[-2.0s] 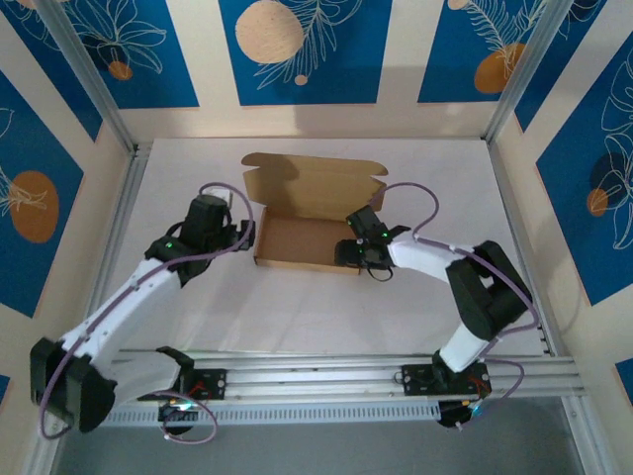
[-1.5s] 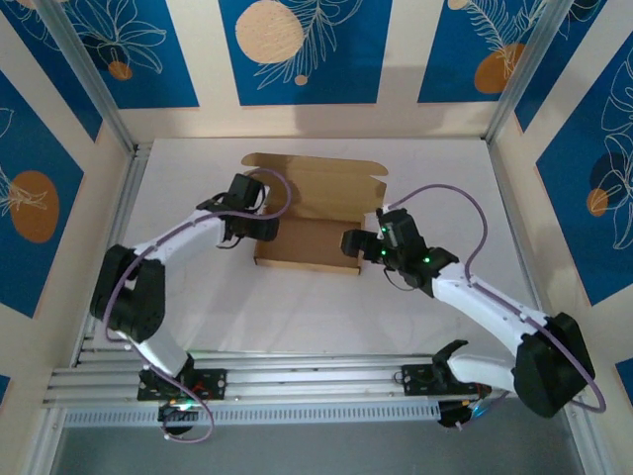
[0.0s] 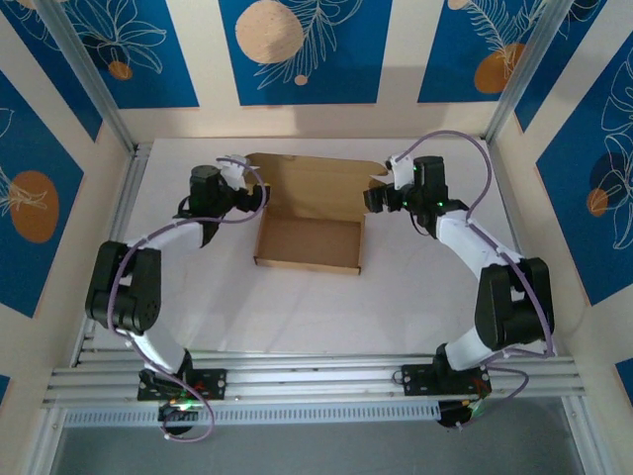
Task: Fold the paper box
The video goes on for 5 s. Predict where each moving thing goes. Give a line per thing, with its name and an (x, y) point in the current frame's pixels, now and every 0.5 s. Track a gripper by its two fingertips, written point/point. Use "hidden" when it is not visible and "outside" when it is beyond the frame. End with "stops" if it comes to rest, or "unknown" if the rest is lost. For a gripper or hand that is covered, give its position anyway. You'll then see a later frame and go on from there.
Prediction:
brown cardboard box: (313, 211) (309, 206) (309, 204) (308, 206) (304, 219) (301, 230) (301, 228) (314, 223) (338, 216) (349, 214) (349, 214)
robot's left gripper: (239, 174)/(267, 185) (245, 167)/(259, 173) (255, 181)/(257, 182) (258, 189)/(261, 190) (257, 202)/(260, 203) (255, 216)/(260, 217) (255, 214)/(259, 214) (253, 221)/(258, 221) (258, 232)/(264, 233) (268, 211)/(289, 223) (292, 208)/(298, 213)
robot's right gripper: (369, 192)/(398, 182) (362, 191)/(378, 179) (359, 185)/(365, 181) (360, 185)/(368, 184) (355, 197)/(365, 198) (351, 215)/(360, 216) (345, 201)/(357, 206) (345, 216)/(355, 222) (345, 238)/(357, 242) (361, 206)/(379, 207) (395, 174)/(417, 174)

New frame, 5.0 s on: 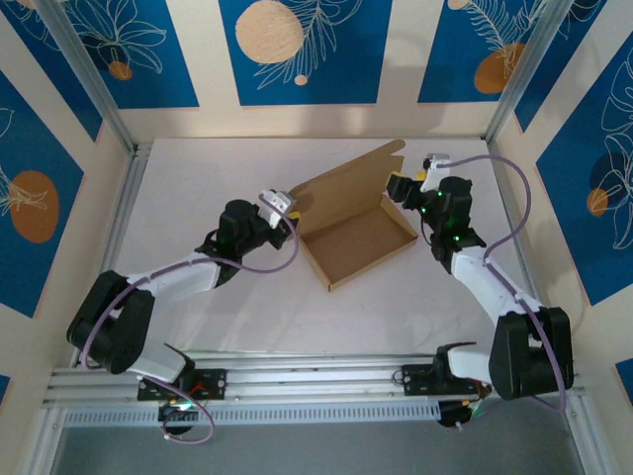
brown cardboard box: (349, 214) (341, 206) (331, 207) (331, 209) (323, 207) (316, 212) (317, 224) (317, 234) (316, 240) (319, 240) (319, 235)
robot's left gripper: (292, 208)/(298, 214) (286, 197)/(287, 197) (276, 196)/(276, 197) (275, 199)/(276, 199) (268, 190)/(269, 190) (263, 189)/(263, 189) (265, 203)/(265, 203) (265, 212)/(265, 212) (263, 221)/(264, 221) (267, 217)/(271, 218) (267, 216)/(269, 217)
robot's right gripper: (394, 174)/(417, 174) (398, 174)/(419, 166) (389, 166)/(407, 153) (380, 170)/(390, 158) (374, 179)/(375, 178) (365, 187)/(366, 187) (368, 200)/(369, 200) (369, 212)/(369, 212) (367, 220)/(368, 220) (369, 215)/(370, 215) (369, 212)/(370, 212)

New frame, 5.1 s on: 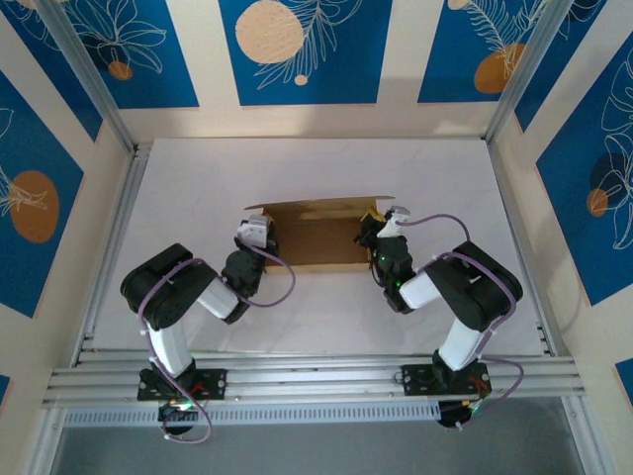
brown cardboard box: (319, 235) (316, 231) (317, 231) (319, 235) (325, 242) (330, 246) (335, 246) (339, 245) (339, 253) (337, 252) (333, 251)
robot's left gripper: (267, 216)/(269, 217) (267, 215)/(268, 215) (267, 215)/(268, 215) (268, 222)/(268, 222) (272, 226)/(272, 226) (279, 229)/(280, 229) (283, 229)/(283, 229) (281, 240)/(292, 245) (272, 251)/(287, 258) (252, 244)/(266, 247) (257, 224)/(277, 228)
robot's right gripper: (369, 212)/(370, 212) (365, 207)/(366, 207) (364, 206)/(365, 207) (367, 215)/(367, 215) (350, 228)/(371, 230) (360, 245)/(385, 244) (375, 234)/(378, 233) (340, 220)/(342, 220) (344, 235)/(346, 236) (341, 244)/(343, 244) (335, 243)/(337, 243)

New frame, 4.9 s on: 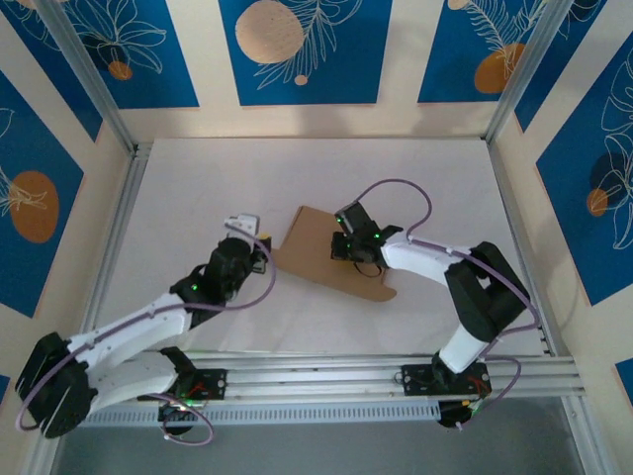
brown cardboard box: (335, 253) (331, 248) (333, 249) (333, 247) (331, 244) (326, 244) (325, 244) (323, 244) (319, 240) (316, 236) (318, 235)
robot's left gripper: (248, 233)/(264, 236) (282, 223)/(289, 222) (295, 237)/(298, 236) (295, 235)/(298, 234) (294, 234)/(297, 234) (285, 230)/(301, 226) (269, 212)/(285, 208) (281, 223)/(285, 222) (279, 220)/(282, 219) (271, 219)/(279, 215) (275, 195)/(294, 210)
robot's right gripper: (339, 247)/(342, 247) (335, 242)/(337, 243) (336, 244)/(338, 244) (358, 243)/(359, 244) (370, 267)/(371, 267) (380, 246)/(394, 251) (370, 236)/(394, 250) (370, 235)/(390, 254) (355, 229)/(369, 248) (348, 232)/(355, 242) (353, 231)/(360, 243)

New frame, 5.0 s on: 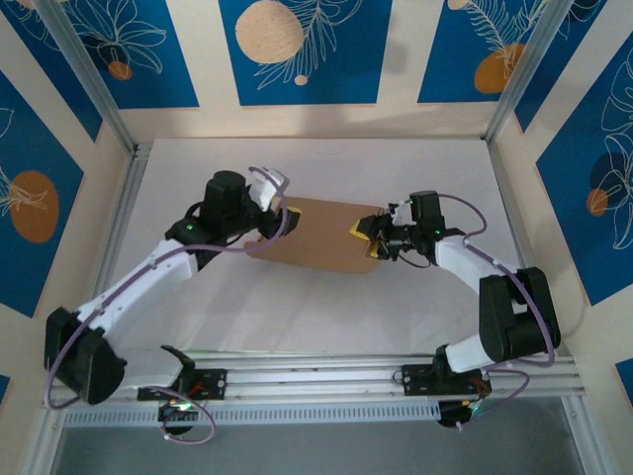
brown cardboard box: (318, 236) (322, 225) (322, 216) (322, 207) (328, 197) (332, 196) (335, 204) (344, 205) (339, 210) (333, 212) (327, 213)
robot's left gripper: (278, 195)/(298, 210) (256, 243)/(271, 235) (279, 233)/(283, 223) (287, 221)/(288, 217) (297, 205)/(297, 205) (301, 203)/(301, 202) (304, 217)/(305, 212) (272, 218)/(288, 227) (307, 223)/(316, 263) (324, 217)/(320, 248) (328, 216)/(324, 230)
robot's right gripper: (353, 232)/(359, 244) (360, 228)/(364, 241) (357, 219)/(359, 232) (357, 216)/(358, 230) (364, 208)/(363, 223) (366, 206)/(364, 222) (374, 212)/(373, 228) (385, 216)/(384, 232) (381, 219)/(380, 236) (374, 221)/(374, 237) (372, 221)/(372, 237)

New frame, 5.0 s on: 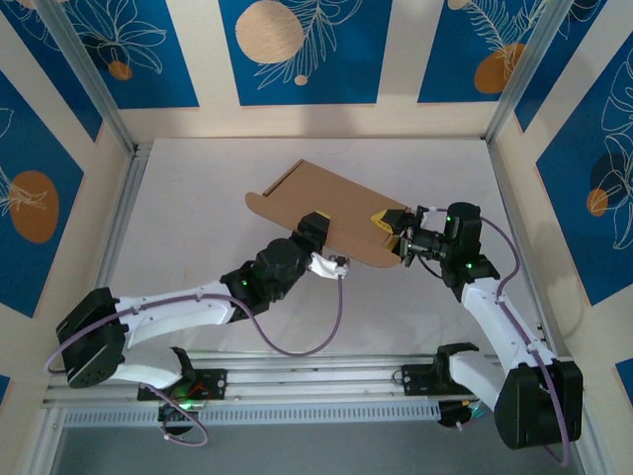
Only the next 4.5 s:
brown cardboard box: (327, 213) (322, 220) (320, 235) (326, 271) (328, 271) (328, 271) (325, 272) (320, 274) stops
robot's left gripper: (328, 216)/(324, 230) (321, 225)/(317, 239) (325, 223)/(323, 246) (327, 267)/(327, 286) (329, 262)/(330, 282) (330, 259)/(332, 281) (332, 254)/(334, 280) (331, 254)/(333, 283) (327, 255)/(330, 282) (323, 257)/(328, 278)
robot's right gripper: (372, 221)/(372, 237) (382, 217)/(383, 249) (409, 213)/(425, 236) (402, 218)/(407, 226) (378, 225)/(378, 227) (373, 238)/(374, 240) (373, 245)/(373, 247) (372, 250)/(373, 251) (367, 251)/(369, 254) (357, 246)/(359, 248)

